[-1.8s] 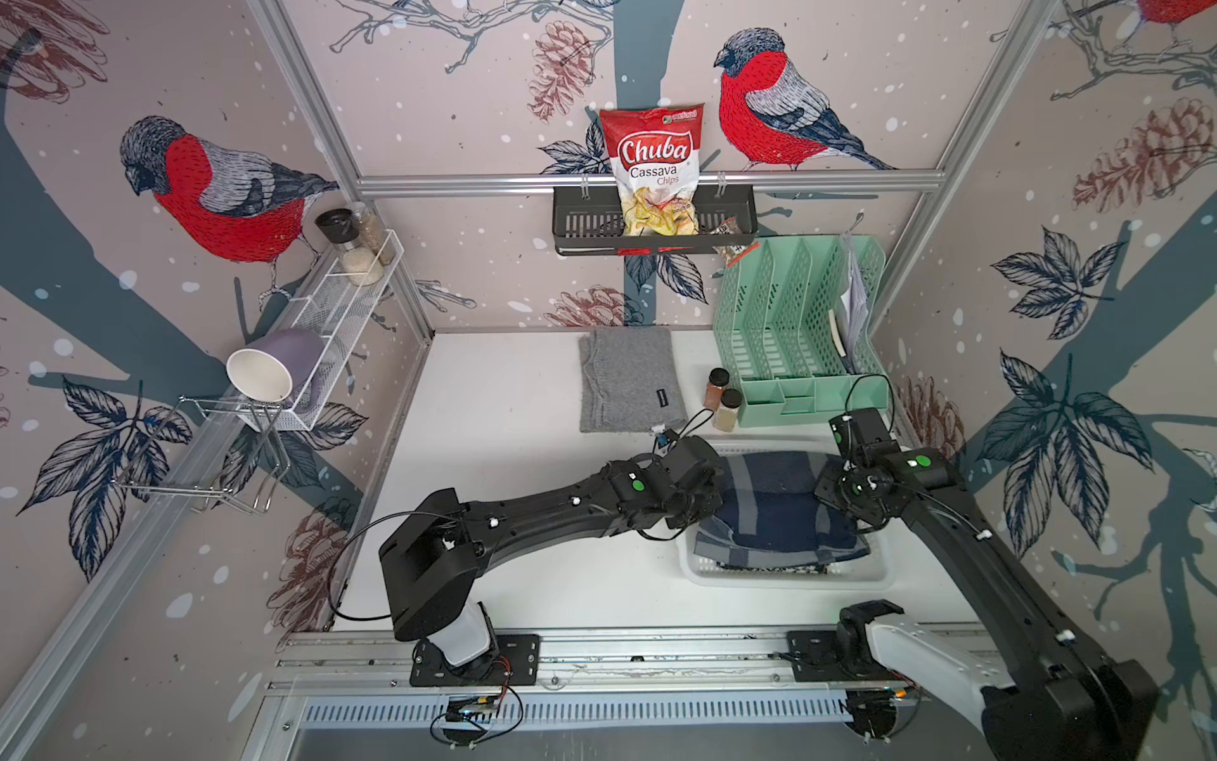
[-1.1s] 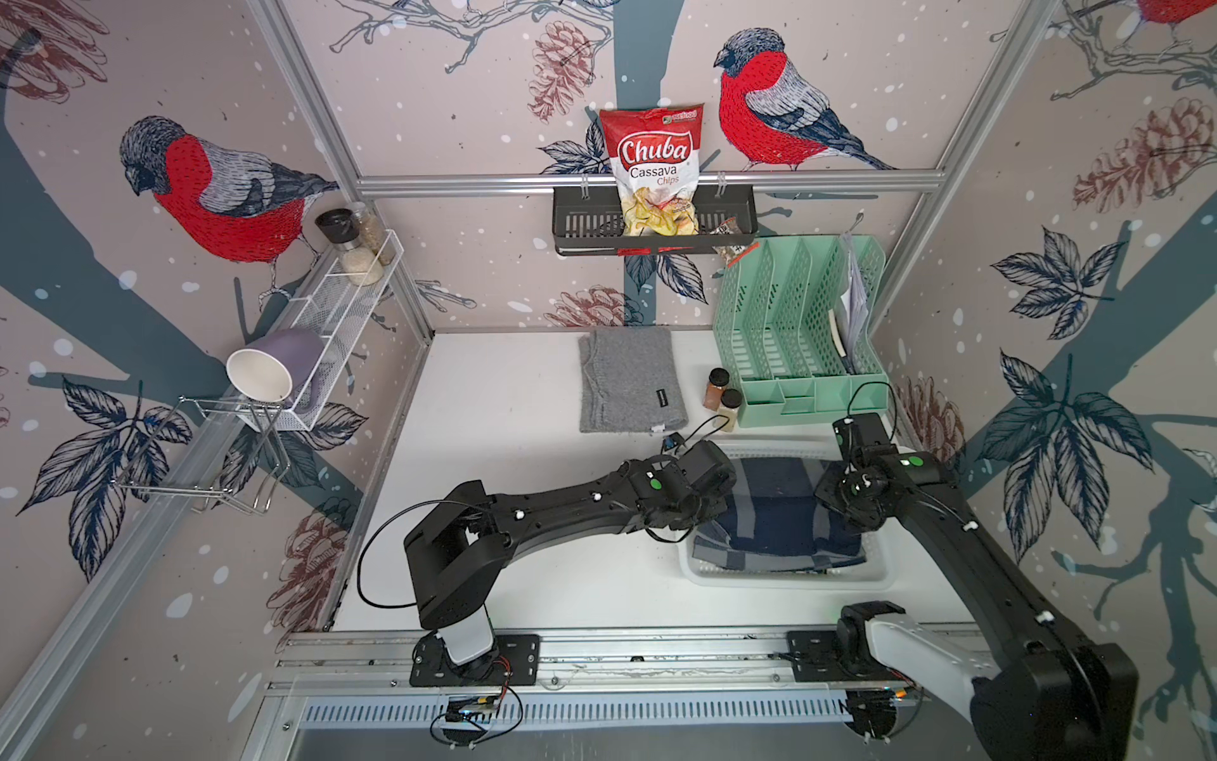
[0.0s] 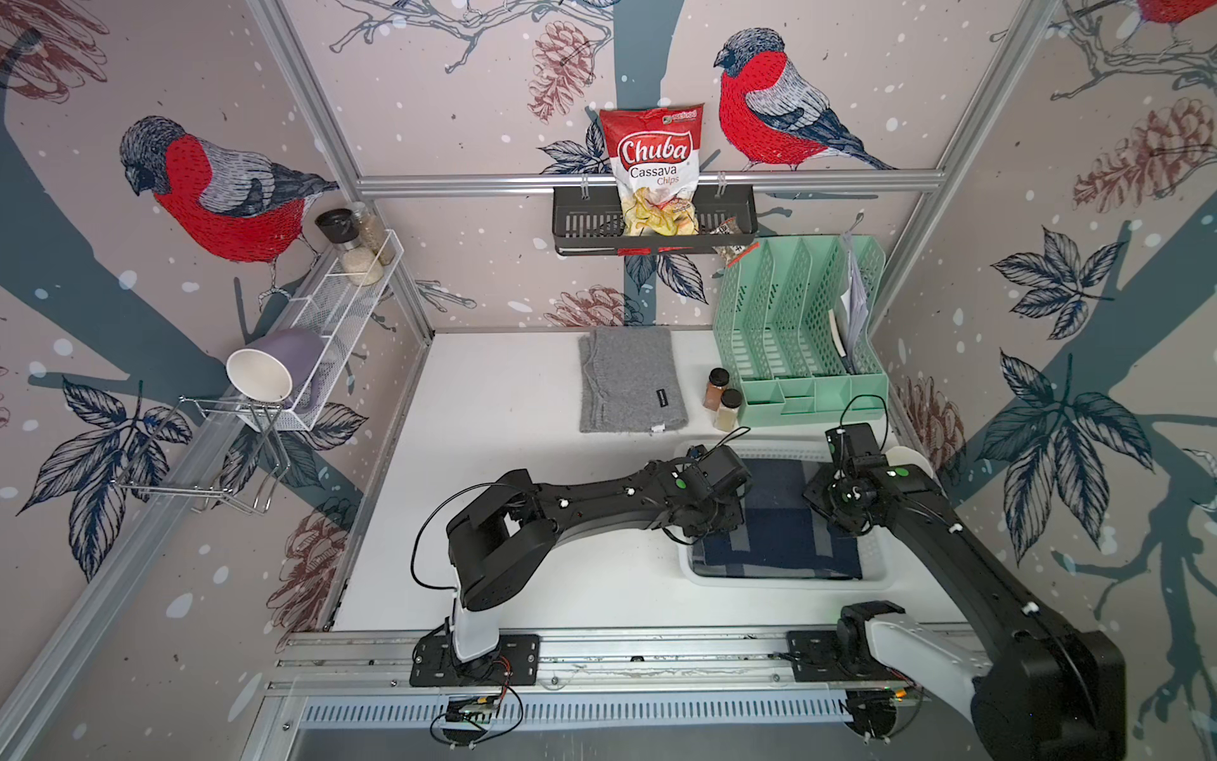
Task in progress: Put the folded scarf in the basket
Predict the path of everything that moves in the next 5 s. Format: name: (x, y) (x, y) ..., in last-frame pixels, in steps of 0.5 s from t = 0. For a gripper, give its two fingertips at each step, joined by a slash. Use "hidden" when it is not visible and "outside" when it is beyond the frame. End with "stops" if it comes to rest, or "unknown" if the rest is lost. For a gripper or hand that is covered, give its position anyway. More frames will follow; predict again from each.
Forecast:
grey folded scarf: (629, 380) (629, 380) (629, 380) (629, 380) (629, 380) (629, 380) (629, 381) (617, 385) (595, 397) (565, 420) (544, 453)
robot's left gripper: (726, 521)/(735, 519) (732, 480)/(753, 474) (610, 393)/(617, 388) (565, 391)/(571, 386) (569, 370)/(580, 360) (577, 356)/(585, 346) (583, 353)/(583, 352) (557, 372)/(557, 371) (530, 407)/(530, 407) (508, 460)/(509, 459) (494, 508)/(494, 506)
robot's right gripper: (806, 496)/(827, 512) (808, 457)/(834, 478) (788, 436)/(813, 451) (778, 432)/(802, 446) (778, 434)/(803, 448) (777, 437)/(801, 452) (773, 439)/(796, 454) (765, 440)/(788, 454) (749, 442)/(773, 454) (725, 447)/(749, 456) (661, 485)/(688, 488)

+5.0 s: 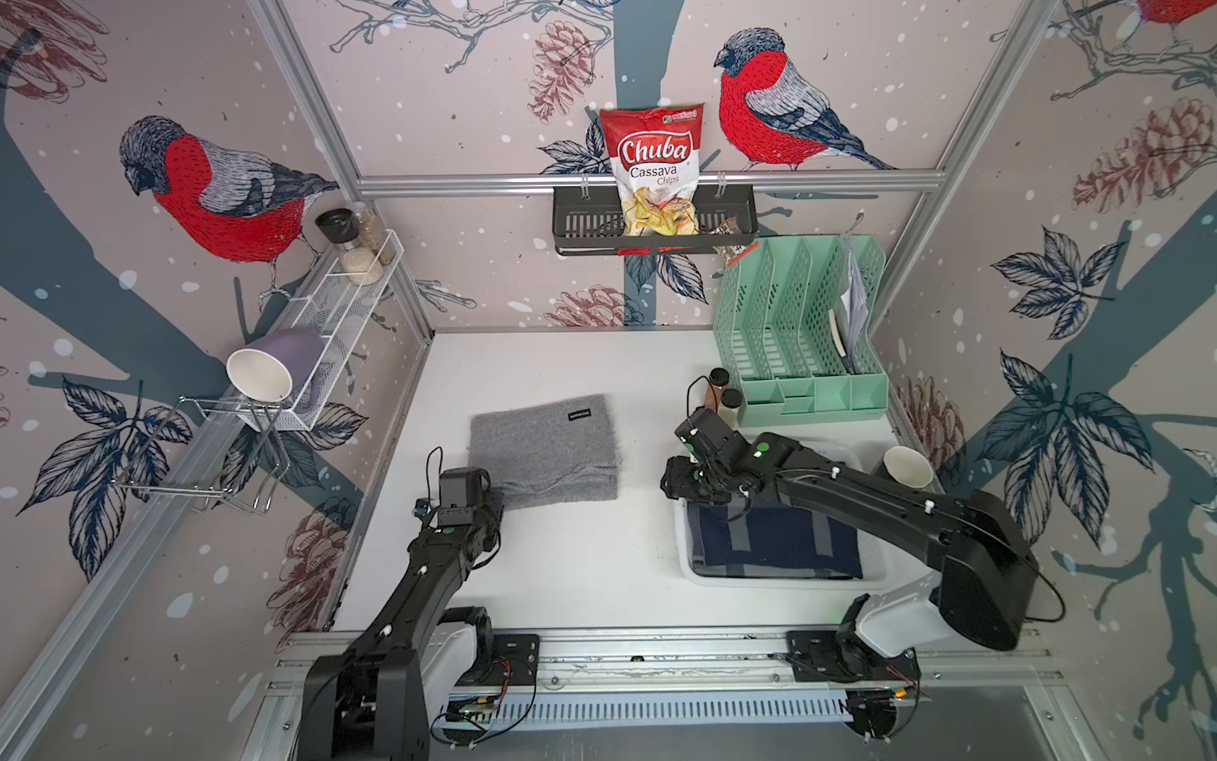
navy plaid scarf: (772, 517) (747, 517) stops
grey folded scarf: (544, 453) (534, 468) (529, 478) (527, 481) (527, 483) (527, 483) (521, 478) (521, 478) (521, 475) (517, 468) (534, 459)
white plastic basket: (782, 512) (753, 513) stops
robot's left gripper: (494, 508)/(494, 506) (479, 528)/(479, 526) (470, 540)/(473, 521) (433, 518)/(444, 474) (419, 483)/(449, 446) (425, 502)/(452, 466) (424, 514)/(448, 479) (452, 517)/(467, 491) (465, 494)/(466, 491) (464, 472)/(465, 470) (482, 450)/(483, 447)
robot's right gripper: (661, 485)/(688, 488) (628, 502)/(656, 502) (614, 481)/(650, 480) (569, 453)/(612, 454) (564, 457)/(606, 466) (555, 469)/(593, 478) (551, 448)/(580, 456) (552, 458)/(575, 462) (562, 459)/(564, 459) (556, 448)/(560, 448) (569, 432)/(573, 433)

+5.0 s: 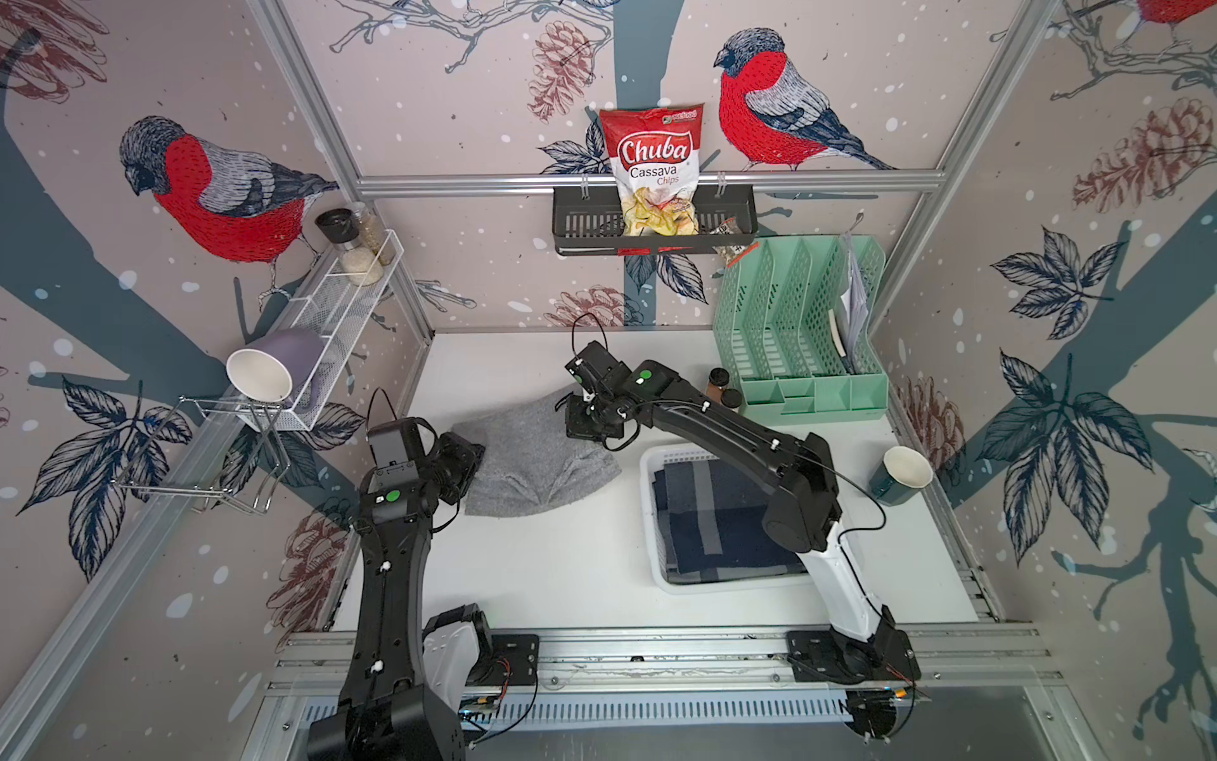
grey folded scarf: (534, 459) (603, 470) (671, 479) (725, 485) (755, 495) (754, 506) (753, 511) (753, 512) (746, 512) (712, 512) (674, 512)
white plastic basket: (747, 514) (747, 514) (747, 514) (747, 514) (747, 514) (750, 512) (751, 512) (751, 512) (744, 512) (710, 512) (672, 512)
robot's left gripper: (482, 450)/(483, 447) (547, 460)/(548, 457) (610, 459)/(611, 457) (667, 475)/(668, 474) (692, 486)/(694, 484) (688, 497)/(690, 495) (681, 507)/(683, 505) (665, 508)/(681, 498) (664, 515)/(673, 510) (640, 512)/(647, 508) (588, 510)/(597, 504)
robot's right gripper: (569, 432)/(573, 433) (642, 444)/(647, 445) (707, 454)/(711, 455) (775, 466)/(780, 468) (801, 479)/(806, 481) (798, 494)/(802, 497) (793, 497)/(811, 506) (808, 477)/(841, 497) (819, 490)/(847, 508) (793, 497)/(821, 515) (733, 492)/(763, 509)

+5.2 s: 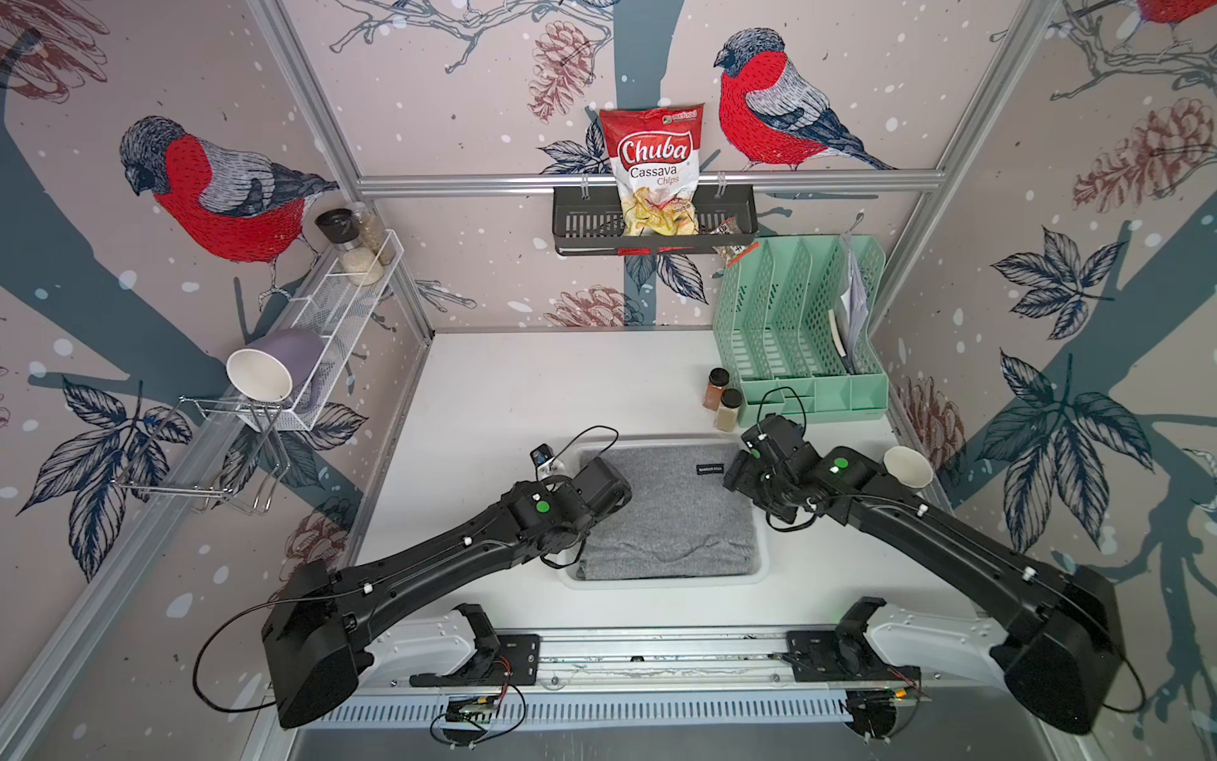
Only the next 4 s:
robot's left gripper: (577, 507)/(594, 496) (529, 458)/(571, 426) (443, 439)/(492, 412) (437, 462)/(484, 443) (444, 461)/(490, 444) (452, 449)/(497, 436) (454, 438)/(499, 425) stops
robot's right gripper: (727, 476)/(764, 498) (787, 406)/(830, 436) (813, 404)/(860, 428) (799, 410)/(847, 424) (800, 429)/(848, 441) (819, 409)/(868, 425) (813, 431)/(861, 443) (814, 418)/(861, 430) (813, 419)/(860, 431)

